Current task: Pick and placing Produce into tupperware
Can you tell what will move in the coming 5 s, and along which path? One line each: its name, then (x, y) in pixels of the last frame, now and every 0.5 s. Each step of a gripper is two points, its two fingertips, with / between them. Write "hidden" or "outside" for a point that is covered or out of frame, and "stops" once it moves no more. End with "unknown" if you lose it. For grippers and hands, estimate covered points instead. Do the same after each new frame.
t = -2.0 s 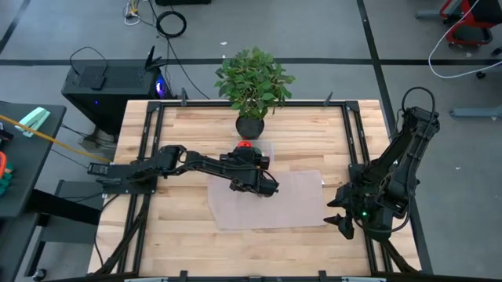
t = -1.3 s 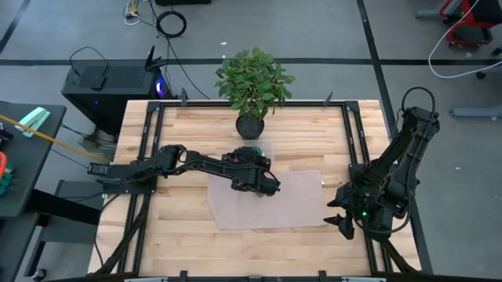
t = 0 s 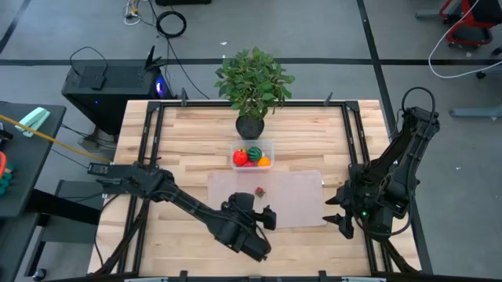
robot's left gripper: (248, 200)/(269, 205) (254, 196)/(275, 199) (250, 192)/(270, 194) (251, 189)/(271, 189) (250, 184)/(270, 184) (250, 189)/(270, 189) (249, 188)/(269, 188) (249, 188)/(268, 188) (251, 188)/(267, 188) (253, 191)/(269, 191) (254, 191)/(268, 191)

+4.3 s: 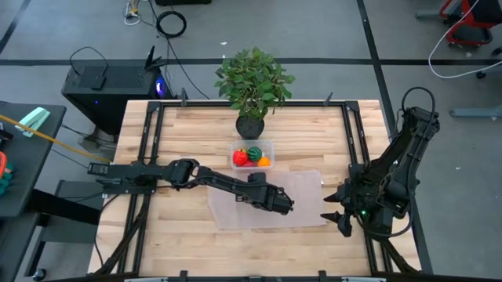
robot's left gripper: (252, 192)/(268, 192) (253, 191)/(268, 191) (255, 191)/(267, 191) (257, 191)/(265, 191) (257, 191)/(265, 191) (261, 185)/(269, 185) (272, 180)/(278, 180) (271, 178)/(279, 180) (271, 182)/(279, 185) (317, 238)/(317, 239) (329, 255)/(329, 255)

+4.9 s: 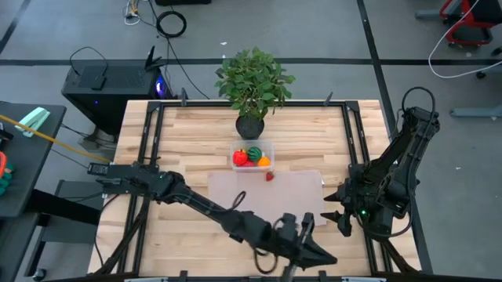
robot's left gripper: (337, 259)/(337, 260) (297, 235)/(297, 235) (268, 206)/(268, 206) (226, 174)/(226, 175) (212, 169)/(212, 170) (212, 169)/(212, 170) (215, 171)/(215, 171) (217, 173)/(217, 173) (218, 175)/(218, 176) stops
robot's right gripper: (321, 215)/(324, 200) (321, 215)/(325, 201) (321, 215)/(325, 201) (298, 208)/(304, 194) (275, 183)/(283, 172) (277, 172)/(287, 163) (274, 186)/(283, 176) (268, 190)/(277, 176) (267, 181)/(278, 167) stops

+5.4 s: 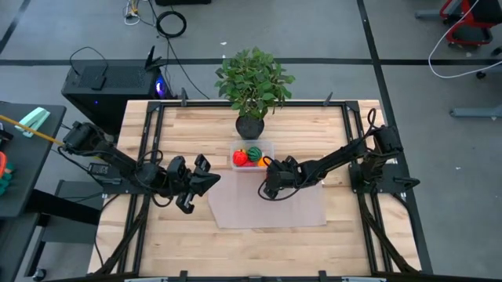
small toy strawberry: hidden hidden hidden (260, 193) (248, 174) hidden hidden hidden hidden hidden hidden
robot's right gripper: (266, 180)/(274, 169) (267, 179)/(273, 172) (265, 179)/(269, 173) (260, 196)/(263, 189) (243, 185)/(246, 176) (242, 157)/(248, 151) (255, 153)/(262, 151) (256, 157)/(263, 156) (254, 153)/(261, 151) (249, 159)/(256, 158) (246, 158)/(253, 156)

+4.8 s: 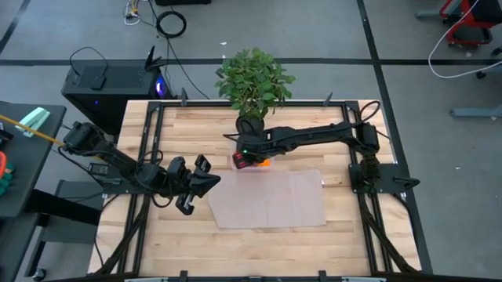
robot's left gripper: (219, 177)/(219, 179) (219, 178)/(219, 179) (219, 178)/(219, 179) (219, 179)/(219, 179) (219, 179)/(219, 179) (219, 179)/(219, 179) (188, 176)/(187, 176) (150, 165)/(150, 165) (154, 162)/(154, 162) (184, 149)/(184, 149) (192, 157)/(192, 157)
robot's right gripper: (246, 159)/(252, 157) (250, 158)/(256, 156) (256, 159)/(263, 157) (253, 160)/(263, 156) (252, 160)/(263, 155) (258, 164)/(259, 163) (274, 160)/(274, 160) (273, 162)/(273, 162) (278, 184)/(278, 184) (286, 197)/(286, 197) (288, 196)/(288, 196)

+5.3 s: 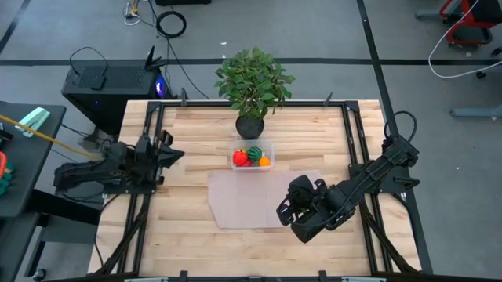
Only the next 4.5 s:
robot's left gripper: (184, 153)/(184, 153) (194, 159)/(194, 159) (196, 162)/(196, 162) (196, 162)/(196, 162) (196, 162)/(196, 163) (196, 162)/(196, 162) (196, 160)/(196, 160) stops
robot's right gripper: (288, 196)/(288, 196) (287, 194)/(287, 194) (262, 188)/(262, 188) (226, 146)/(226, 146) (297, 101)/(297, 101) (323, 123)/(323, 123) (323, 132)/(323, 131) (338, 131)/(338, 131) (338, 135)/(338, 135) (356, 133)/(356, 133)

